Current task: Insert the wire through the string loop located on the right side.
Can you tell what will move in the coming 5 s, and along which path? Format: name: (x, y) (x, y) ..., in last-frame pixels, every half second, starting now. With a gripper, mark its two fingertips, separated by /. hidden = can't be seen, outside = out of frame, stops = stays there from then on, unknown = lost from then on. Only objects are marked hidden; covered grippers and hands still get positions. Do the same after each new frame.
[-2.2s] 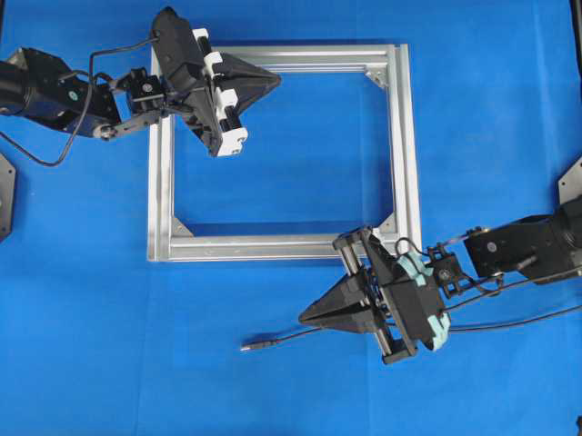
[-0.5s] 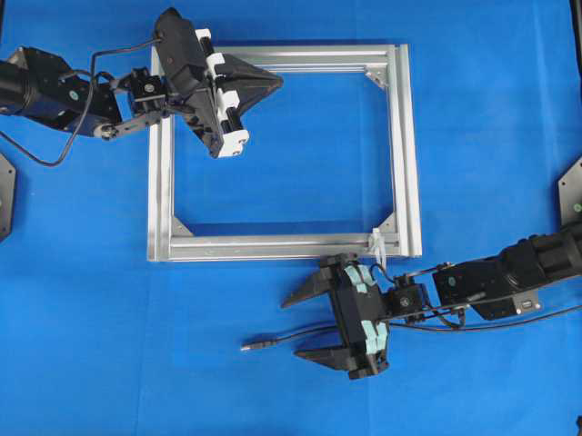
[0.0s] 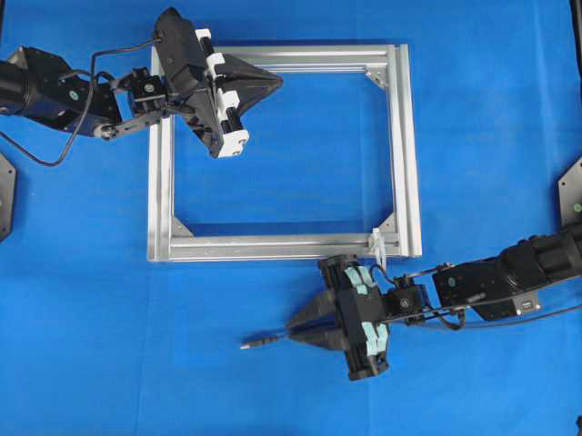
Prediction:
black wire with plug: (409, 327) (409, 326) (407, 326) (409, 327) (410, 327) (424, 319) (450, 307) (481, 292) (490, 274) (488, 242) (487, 237)
robot's right gripper: (279, 339)/(277, 330) (278, 336)/(278, 335) (280, 339)/(279, 337) (283, 340)/(283, 338) (283, 340)/(283, 338) (290, 337)/(290, 335) (363, 321)/(363, 319) (438, 297)/(438, 295) (447, 283)/(446, 282) (439, 243)/(439, 242) (439, 243)/(439, 242)

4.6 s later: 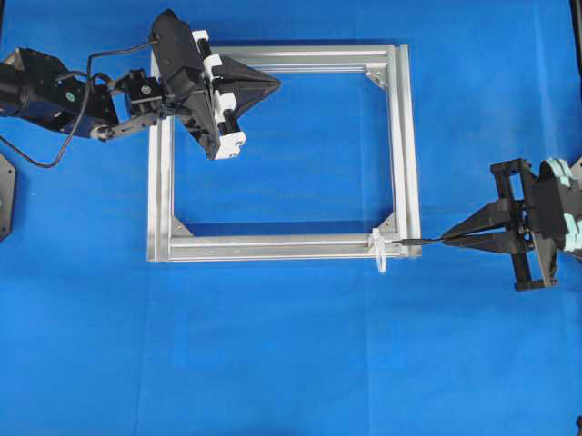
black wire with plug: (487, 237) (487, 237) (485, 239) (479, 243) (473, 247) (462, 251) stops
robot's left gripper: (272, 86)/(274, 90) (272, 86)/(274, 90) (273, 85)/(274, 89) (273, 85)/(274, 89) (273, 86)/(274, 90) (273, 85)/(274, 89) (275, 94)/(276, 98) (283, 203)/(283, 208) (280, 255)/(279, 260) (325, 269)/(324, 274) (355, 261)/(355, 266)
robot's right gripper: (439, 243)/(439, 242) (439, 243)/(439, 242) (439, 243)/(439, 242) (439, 243)/(439, 242) (427, 246)/(427, 244) (380, 253)/(380, 252) stops

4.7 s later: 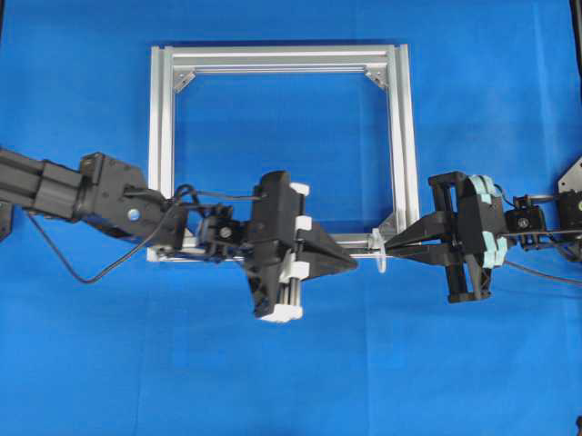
black wire with plug: (459, 252) (459, 252) (459, 252) (459, 252) (459, 252) (459, 252) (459, 252) (459, 251) (451, 252) (428, 256) (389, 259)
robot's left gripper: (348, 266)/(348, 271) (355, 253)/(354, 275) (356, 232)/(353, 295) (350, 227)/(349, 285) (349, 228)/(349, 286) (349, 228)/(348, 286) (348, 252)/(348, 261) (348, 252)/(348, 261) (348, 253)/(348, 262) (294, 243)/(294, 252) (207, 231)/(207, 239)
robot's right gripper: (378, 252)/(378, 251) (378, 252)/(378, 251) (378, 252)/(378, 251) (378, 252)/(378, 251) (378, 252)/(378, 251) (378, 252)/(378, 251) (378, 252)/(378, 251) (380, 266)/(378, 239) (380, 285)/(375, 222) stops

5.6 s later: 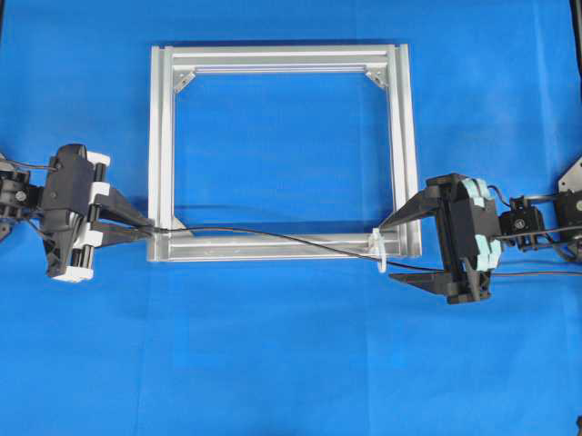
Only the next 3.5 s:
black wire with plug: (358, 255) (357, 254) (372, 252) stops
robot's left gripper: (141, 227)/(139, 236) (136, 228)/(135, 237) (138, 207)/(130, 259) (137, 202)/(127, 258) (133, 197)/(122, 253) stops
robot's right gripper: (381, 286)/(376, 224) (381, 286)/(376, 224) (381, 286)/(376, 224) (388, 289)/(379, 222) (394, 285)/(384, 217) stops

